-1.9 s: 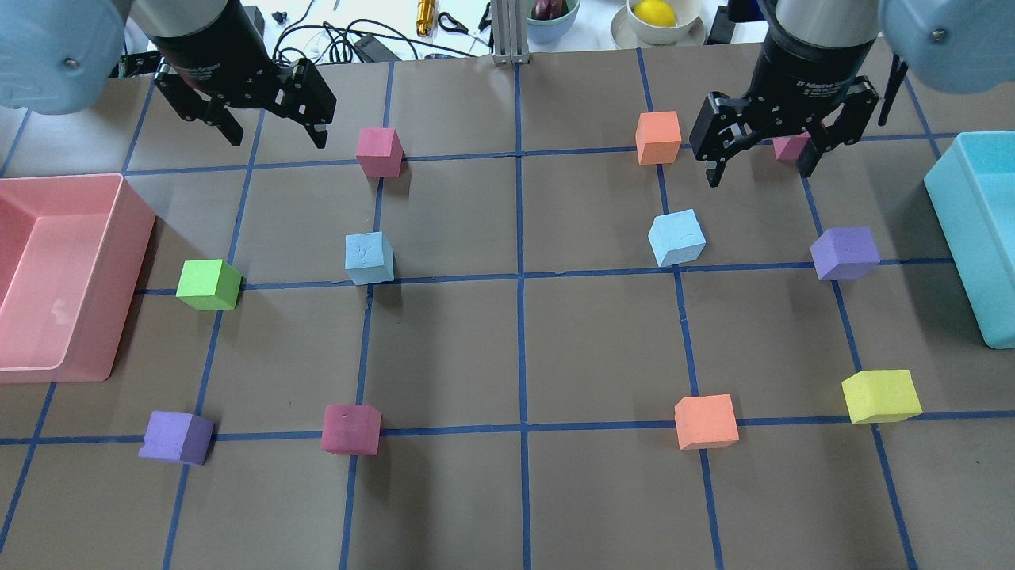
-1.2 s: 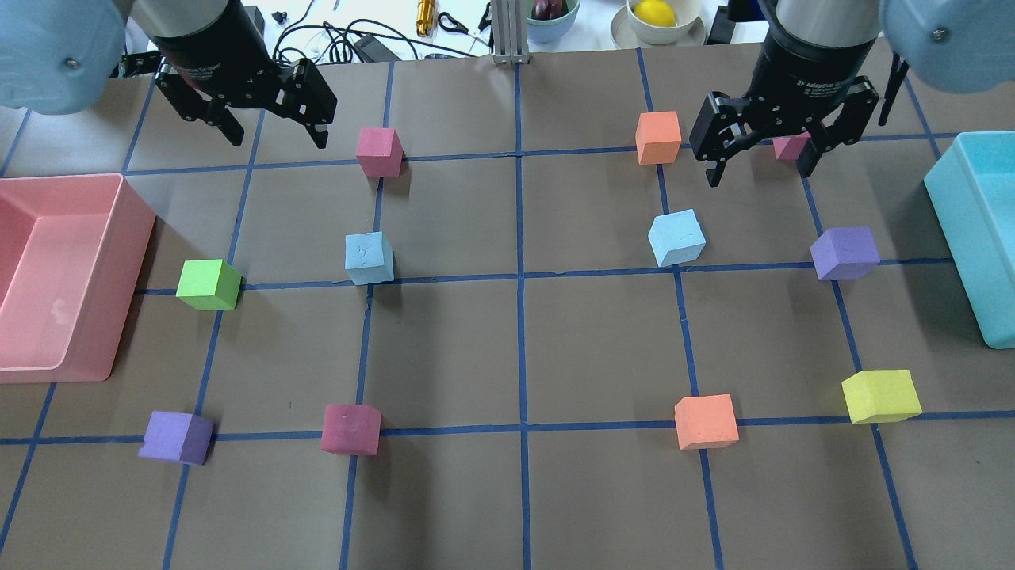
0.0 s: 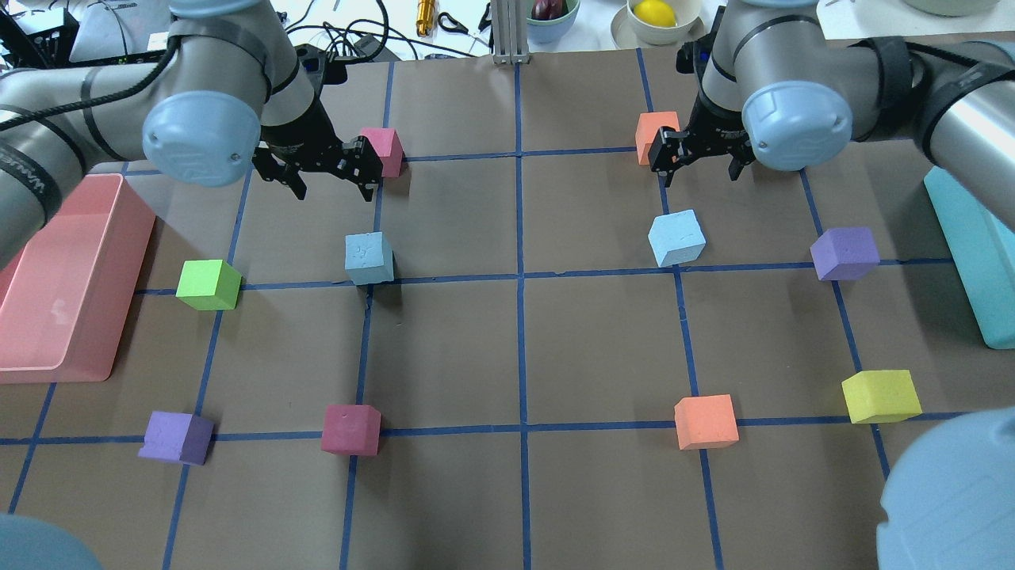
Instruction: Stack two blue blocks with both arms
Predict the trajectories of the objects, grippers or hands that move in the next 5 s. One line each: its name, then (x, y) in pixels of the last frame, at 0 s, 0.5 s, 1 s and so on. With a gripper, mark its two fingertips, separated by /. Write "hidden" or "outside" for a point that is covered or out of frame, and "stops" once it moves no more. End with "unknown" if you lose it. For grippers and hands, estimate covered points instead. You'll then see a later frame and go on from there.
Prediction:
light blue block: (370, 258) (370, 258) (370, 258) (370, 258) (370, 257) (368, 241) (371, 219) (368, 202) (363, 196) (360, 203) (367, 214)
light blue block: (677, 238) (677, 238) (677, 238) (677, 238) (679, 239) (665, 233) (579, 293) (544, 346) (522, 372) stops
robot's left gripper: (306, 195)/(367, 196) (328, 223)/(384, 224) (339, 244)/(392, 244) (343, 257)/(395, 255) (354, 258)/(386, 256) (355, 241)/(386, 239) (358, 219)/(389, 216) (351, 197)/(383, 193) (349, 197)/(382, 194) (344, 205)/(379, 201) (348, 214)/(383, 210)
robot's right gripper: (669, 180)/(730, 174) (659, 225)/(716, 220) (646, 239)/(701, 235) (649, 241)/(703, 235) (655, 243)/(697, 238) (645, 234)/(680, 234) (558, 288)/(597, 293) (527, 357)/(565, 360) (505, 370)/(542, 375) (501, 371)/(549, 377) (503, 337)/(564, 345)

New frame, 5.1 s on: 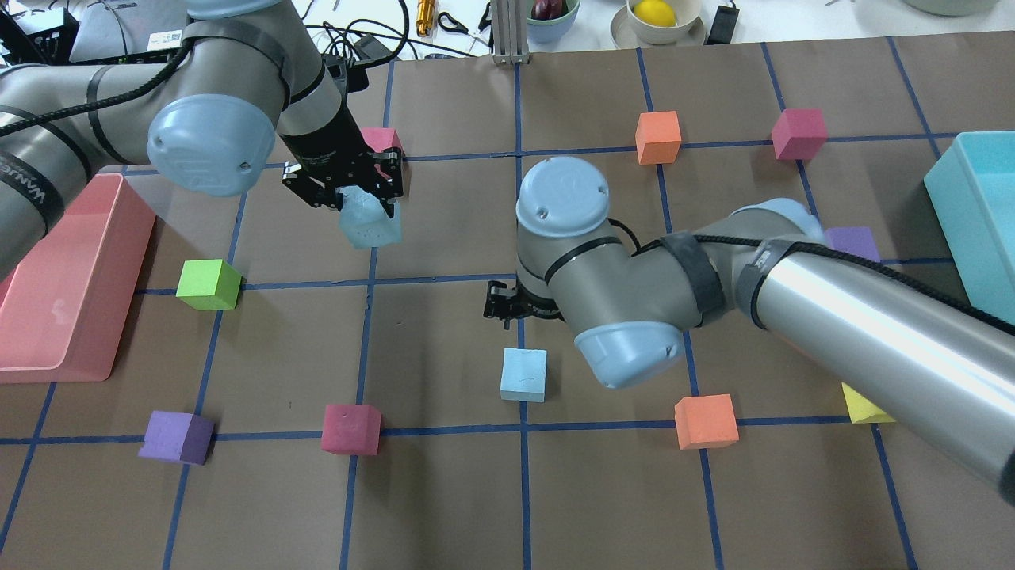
light blue block: (370, 217) (440, 263) (497, 308) (521, 339) (524, 353) stops
robot's left gripper: (356, 219)/(391, 215) (425, 262)/(461, 258) (479, 303)/(516, 299) (509, 337)/(545, 335) (507, 350)/(542, 348) (505, 357)/(541, 354) (495, 359)/(559, 352) (471, 298)/(540, 292) (317, 203)/(393, 201) (214, 161)/(294, 158) (193, 162)/(277, 161)
robot's right gripper: (511, 323)/(573, 330) (584, 248)/(652, 252) (648, 203)/(723, 207) (693, 176)/(773, 179) (702, 167)/(785, 169) (704, 168)/(789, 169) (705, 180)/(790, 180) stops

